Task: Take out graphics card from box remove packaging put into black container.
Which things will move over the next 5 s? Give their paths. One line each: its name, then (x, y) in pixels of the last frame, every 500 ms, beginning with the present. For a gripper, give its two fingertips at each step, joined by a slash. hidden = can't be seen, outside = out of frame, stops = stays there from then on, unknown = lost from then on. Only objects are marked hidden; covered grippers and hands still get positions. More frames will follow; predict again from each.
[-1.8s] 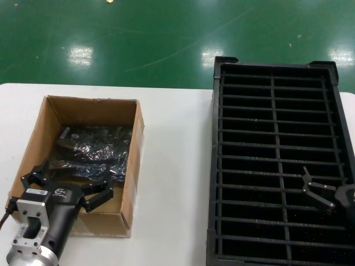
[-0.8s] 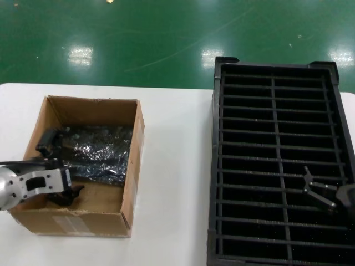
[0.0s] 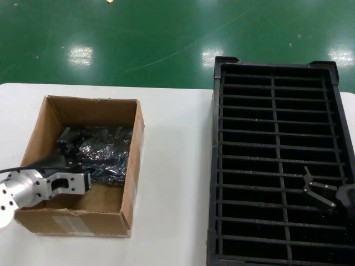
graphics card: (93, 146) (93, 146) (93, 147) (89, 141) (85, 130) (92, 118) (109, 134) (116, 147) (117, 150) (119, 150) (120, 150)
translucent anti-static bag: (93, 153) (93, 153) (93, 152) (88, 142) (82, 125) (86, 112) (108, 131) (118, 146) (120, 150) (122, 150) (123, 149)
robot's left gripper: (89, 139)/(92, 170) (89, 152)/(90, 168) (86, 160)/(87, 165) (80, 135)/(81, 138) (72, 107)/(73, 110) (79, 94)/(80, 97) (111, 119)/(111, 122) (119, 135)/(119, 138) stops
robot's right gripper: (307, 169)/outside (307, 169)/outside (307, 169)/outside (307, 169)/outside (307, 169)/outside (307, 169)/outside (307, 169)/outside (307, 169)/outside (298, 165)/outside (230, 176)/(282, 153) (220, 190)/(260, 160)

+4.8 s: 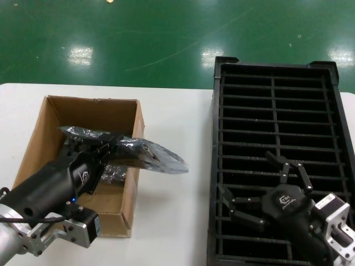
translucent anti-static bag: (123, 150) (125, 149) (125, 149) (125, 149) (125, 149) (123, 149) (119, 151) (117, 151) (113, 153) (122, 153) (123, 152)
robot's right gripper: (224, 185)/(270, 156) (209, 193)/(237, 167) (204, 190)/(213, 180) (191, 184)/(194, 180) (189, 156)/(191, 154) (176, 150)/(178, 148) (168, 157)/(170, 155) (174, 170)/(176, 168) (158, 179)/(160, 177) (156, 188)/(158, 186) (163, 175)/(166, 173)

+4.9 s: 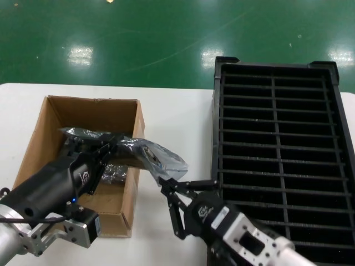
graphics card: (119, 150) (121, 150) (118, 150) (117, 150) (116, 149) (114, 141) (120, 142) (138, 130) (161, 123) (204, 139) (255, 134)
translucent anti-static bag: (124, 152) (123, 150) (120, 150) (121, 151) (121, 152) (121, 146) (121, 148) (127, 136) (133, 125) (133, 133) (131, 137)
robot's right gripper: (161, 181)/(163, 179) (169, 156)/(171, 154) (153, 162)/(155, 160) (153, 164)/(156, 160) (144, 164)/(153, 152) (141, 156)/(147, 149) (151, 158)/(155, 153) (177, 146)/(182, 140) (185, 143)/(190, 137) (239, 152)/(244, 145) (291, 150)/(295, 144)

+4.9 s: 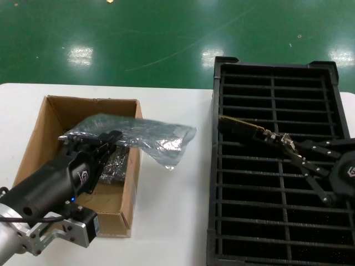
graphics card: (256, 135) (252, 133) (255, 156) (267, 185) (272, 195) (272, 197) (272, 200) (276, 199) (275, 198) (263, 198) (257, 200)
robot's right gripper: (289, 151)/(294, 144) (288, 149)/(292, 142) (285, 159)/(288, 152) (300, 186)/(301, 178) (304, 193)/(304, 186) (300, 200)/(301, 192) (302, 198)/(303, 191) (309, 196)/(310, 189) (307, 193)/(308, 186) (294, 200)/(294, 193) (297, 196)/(297, 189)

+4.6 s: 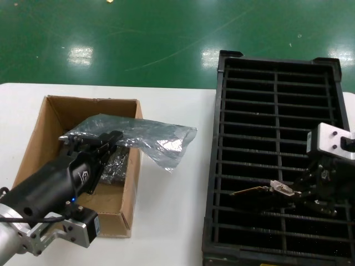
graphics card: (260, 197) (256, 200) (251, 203) (256, 205) (260, 205) stops
translucent anti-static bag: (131, 137) (131, 137) (131, 137) (131, 137) (150, 135) (172, 165) (181, 172) (173, 188) (171, 193) stops
robot's left gripper: (119, 135)/(119, 139) (119, 135)/(119, 139) (119, 135)/(119, 139) (119, 135)/(119, 139) (126, 134)/(127, 138) (156, 160)/(159, 162) (163, 175)/(166, 176) (149, 128)/(161, 130) (123, 86)/(156, 98) (116, 84)/(165, 103) (101, 92)/(159, 112)
robot's right gripper: (293, 200)/(293, 192) (297, 195)/(297, 188) (280, 197)/(280, 187) (281, 182)/(283, 157) (288, 157)/(302, 117) (289, 165)/(308, 109) (289, 166)/(310, 108) (289, 166)/(310, 108) (268, 168)/(290, 110) (233, 164)/(262, 108) (223, 151)/(264, 103)

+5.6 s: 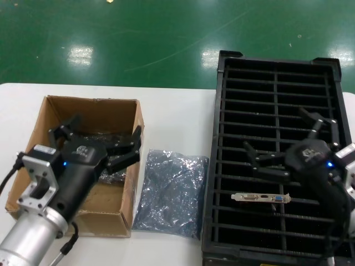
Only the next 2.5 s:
robot's left gripper: (79, 117)/(138, 129) (56, 150)/(115, 156) (50, 160)/(109, 165) stops
robot's right gripper: (249, 142)/(303, 112) (292, 158)/(352, 147) (304, 166)/outside stops

